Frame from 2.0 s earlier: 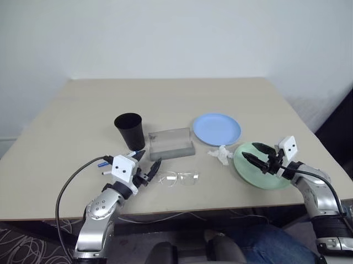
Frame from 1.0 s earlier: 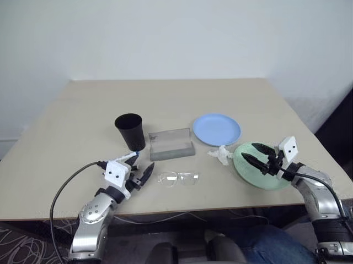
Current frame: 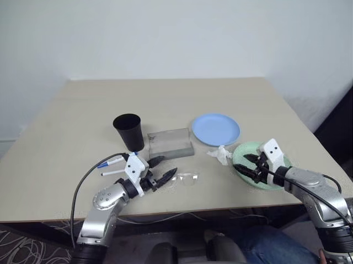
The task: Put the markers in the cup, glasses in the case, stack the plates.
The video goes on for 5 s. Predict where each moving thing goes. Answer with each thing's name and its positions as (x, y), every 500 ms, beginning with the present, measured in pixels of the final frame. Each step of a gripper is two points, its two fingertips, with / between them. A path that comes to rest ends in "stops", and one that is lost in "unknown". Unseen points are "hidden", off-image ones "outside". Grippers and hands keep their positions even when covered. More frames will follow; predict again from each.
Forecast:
green plate: (264, 166) (264, 166) (266, 165) (269, 156) (267, 144) (255, 119) (225, 119) (218, 128) stops
left gripper: (165, 157)/(178, 168) (171, 157)/(183, 169) (178, 155)/(189, 168) (179, 154)/(191, 168) (180, 154)/(191, 167) (180, 153)/(191, 167) (179, 151)/(190, 164) (177, 152)/(189, 164) (178, 150)/(190, 163) stops
right gripper: (243, 156)/(233, 165) (240, 167)/(230, 178) (248, 167)/(236, 175) (261, 163)/(255, 169) (257, 152)/(253, 157) (244, 127)/(239, 132) (218, 129)/(215, 134) (213, 121)/(208, 133) (228, 130)/(220, 146) (231, 144)/(220, 157) (226, 149)/(220, 154)

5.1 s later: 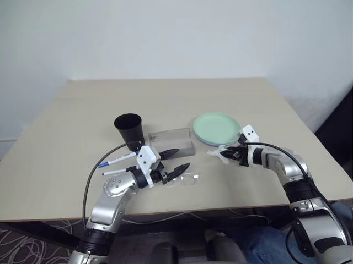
crumpled white tissue: (221, 154) (220, 140) (219, 130) stops
clear eyeglasses: (179, 178) (179, 178) (179, 178) (179, 178) (179, 178) (179, 178) (179, 178) (181, 177) (180, 161) (179, 145) (175, 141)
left gripper: (180, 149)/(190, 163) (180, 149)/(190, 163) (179, 149)/(190, 163) (179, 154)/(185, 168) (178, 158)/(180, 174) (179, 163)/(176, 179) (182, 167)/(179, 180) (183, 171)/(182, 174) (182, 155)/(181, 159) (181, 140)/(180, 143) (176, 135)/(175, 138)
right gripper: (225, 149)/(220, 153) (222, 135)/(219, 137) (223, 121)/(219, 124) (225, 126)/(216, 136) (222, 138)/(213, 151) (220, 148)/(210, 163) (220, 151)/(210, 166) (221, 152)/(210, 166) (219, 152)/(208, 167) (216, 152)/(206, 167) (215, 152)/(205, 168)

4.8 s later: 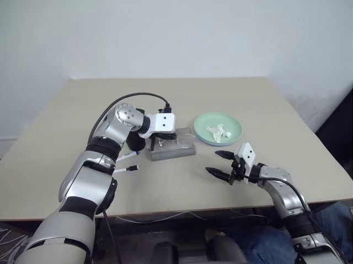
clear eyeglasses: (176, 141) (174, 140) (174, 146) (174, 151) (176, 156) (175, 150) stops
left gripper: (178, 135)/(176, 139) (174, 134)/(173, 137) (175, 141)/(174, 144) (175, 149)/(173, 152) (176, 157)/(176, 161) (177, 147)/(178, 153) (173, 133)/(175, 150) (169, 130)/(172, 145) (166, 127)/(169, 140) (163, 125)/(166, 137) (166, 134)/(168, 140)

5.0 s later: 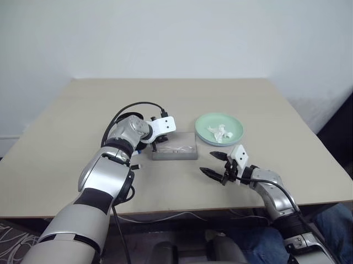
clear eyeglasses: (174, 150) (174, 150) (174, 158) (174, 158) (174, 158) hidden hidden hidden hidden hidden hidden
gray glasses case: (174, 147) (174, 147) (174, 155) (174, 155) (174, 157) (175, 161) (176, 166) stops
left gripper: (166, 134)/(168, 140) (169, 142)/(170, 147) (173, 152)/(173, 157) (178, 131)/(178, 136) (176, 126)/(176, 132) (176, 138)/(176, 144) (176, 151)/(175, 157) (174, 152)/(174, 157) (164, 145)/(164, 150) (144, 147)/(144, 162) (123, 156)/(122, 178)

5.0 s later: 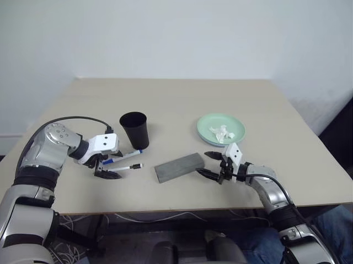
white marker with black cap: (124, 168) (124, 168) (124, 168) (125, 169) (139, 163) (131, 121) (124, 87) (129, 106) (131, 124) (131, 131) (131, 131)
left gripper: (123, 156)/(122, 178) (128, 156)/(126, 176) (130, 159)/(127, 176) (129, 166)/(128, 170) (143, 162)/(142, 165) (133, 120)/(135, 122) (124, 85)/(128, 87) (125, 97)/(132, 100) (121, 97)/(134, 102) (113, 102)/(124, 114) (106, 131)/(112, 146)

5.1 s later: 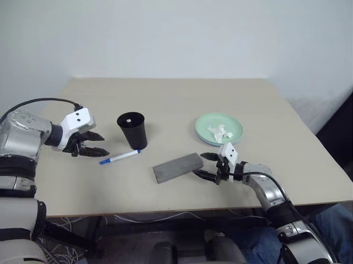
white marker with blue cap: (121, 157) (121, 157) (121, 157) (116, 161) (125, 160) (144, 107) (119, 79) (126, 98) (128, 99) hidden hidden
left gripper: (105, 139)/(110, 153) (117, 146)/(122, 158) (121, 150)/(127, 161) (119, 156)/(122, 162) (129, 156)/(131, 161) (145, 102)/(148, 107) (119, 75)/(124, 78) (125, 94)/(130, 95) (127, 95)/(132, 96) (123, 92)/(143, 101) (124, 91)/(142, 100)
right gripper: (200, 155)/(192, 170) (200, 155)/(191, 171) (200, 155)/(192, 170) (200, 154)/(192, 170) (200, 154)/(192, 171) (200, 155)/(192, 171) (200, 155)/(192, 171) (200, 155)/(192, 171) (205, 141)/(196, 157) (205, 139)/(196, 153) (205, 139)/(195, 153)

